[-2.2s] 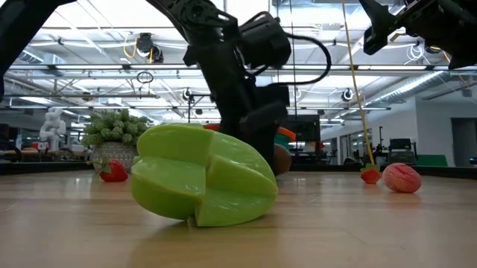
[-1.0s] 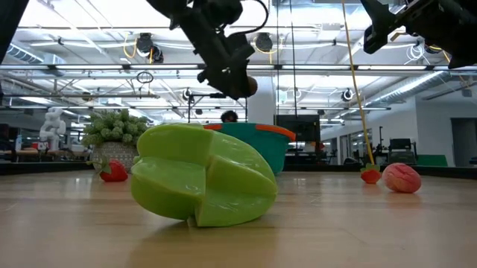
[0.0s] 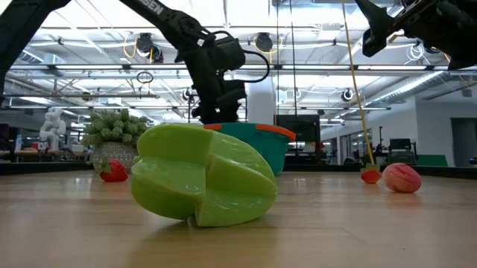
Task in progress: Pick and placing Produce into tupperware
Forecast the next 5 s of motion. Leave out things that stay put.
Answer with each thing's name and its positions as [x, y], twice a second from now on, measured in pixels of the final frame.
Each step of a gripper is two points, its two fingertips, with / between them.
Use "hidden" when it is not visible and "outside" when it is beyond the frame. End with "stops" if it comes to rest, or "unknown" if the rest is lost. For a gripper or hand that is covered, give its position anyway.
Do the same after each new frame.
robot's left gripper: [227, 141]/[237, 139] [222, 149]/[233, 147] [222, 151]/[233, 148] [221, 151]/[233, 148] [221, 150]/[235, 147] [227, 125]/[240, 120] [208, 84]/[218, 67] [148, 118]/[154, 113] [119, 168]/[127, 169] [113, 177]/[122, 176] [105, 180]/[114, 181]

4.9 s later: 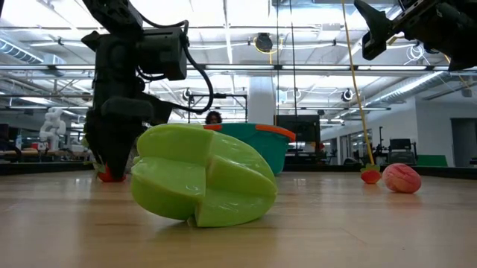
red strawberry: [110, 170] [116, 163] [121, 155] [186, 88] [218, 85] hidden hidden hidden hidden hidden hidden
robot's left gripper: [105, 180]/[114, 181] [106, 181]/[112, 181] [121, 165]/[126, 163] [188, 96]/[194, 92] [224, 93]/[231, 88] [243, 121]/[249, 119] [244, 132]/[250, 129] [245, 140]/[251, 137] [251, 138]/[257, 135] [246, 149]/[252, 146] [244, 158]/[250, 156]

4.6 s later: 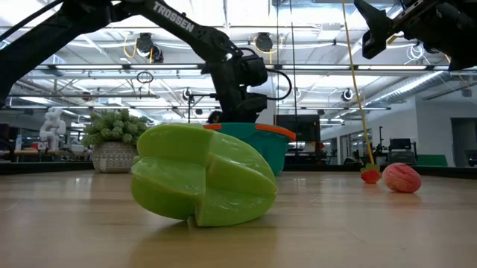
robot's left gripper: [247, 152]/[253, 150] [245, 158]/[252, 155] [245, 149]/[256, 147] [239, 92]/[247, 85] [186, 17]/[194, 1] [59, 43]/[60, 31] outside outside outside outside outside
robot's right gripper: outside/[357, 0] outside/[357, 1] outside/[357, 1] outside/[357, 1] outside outside outside outside stops

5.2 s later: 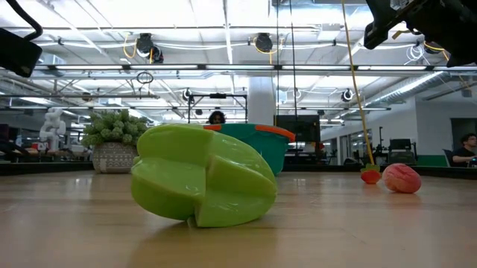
round green fruit: hidden hidden hidden hidden hidden hidden hidden hidden [14, 120] [126, 90] [210, 86]
robot's left gripper: outside outside outside outside outside outside outside outside outside [136, 104]/[145, 94] [216, 98]/[226, 91]

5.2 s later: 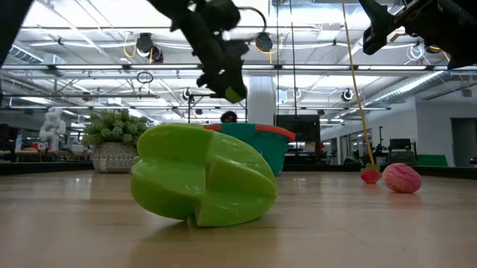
round green fruit: [234, 92] [231, 115] hidden hidden hidden hidden hidden hidden hidden hidden hidden
robot's left gripper: [236, 103]/[245, 97] [239, 132]/[248, 128] [234, 139]/[244, 134] [234, 157]/[244, 152] [237, 156]/[247, 152] [240, 156]/[249, 151] [238, 157]/[251, 150] [243, 123]/[256, 113] [217, 31]/[227, 11] outside outside
robot's right gripper: outside outside outside/[356, 2] outside/[356, 4] outside/[355, 8] outside/[355, 8] outside/[355, 9] outside/[355, 7] outside/[357, 1] outside/[332, 19] [331, 60]/[327, 78]

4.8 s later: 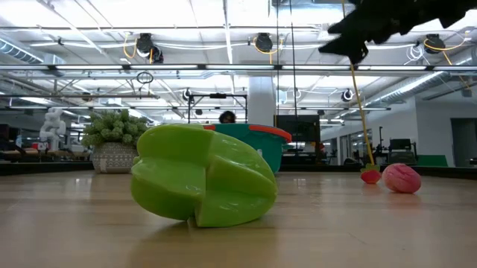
robot's left gripper: outside outside [109, 9]/outside stops
robot's right gripper: [327, 31]/[320, 49] [349, 100]/[348, 115] [368, 147]/[370, 157] [364, 156]/[367, 166] [368, 175]/[371, 183] [364, 173]/[369, 181] [361, 174]/[369, 182] [364, 176]/[370, 182] [363, 177]/[368, 181] [349, 172]/[354, 176] [363, 176]/[367, 180]

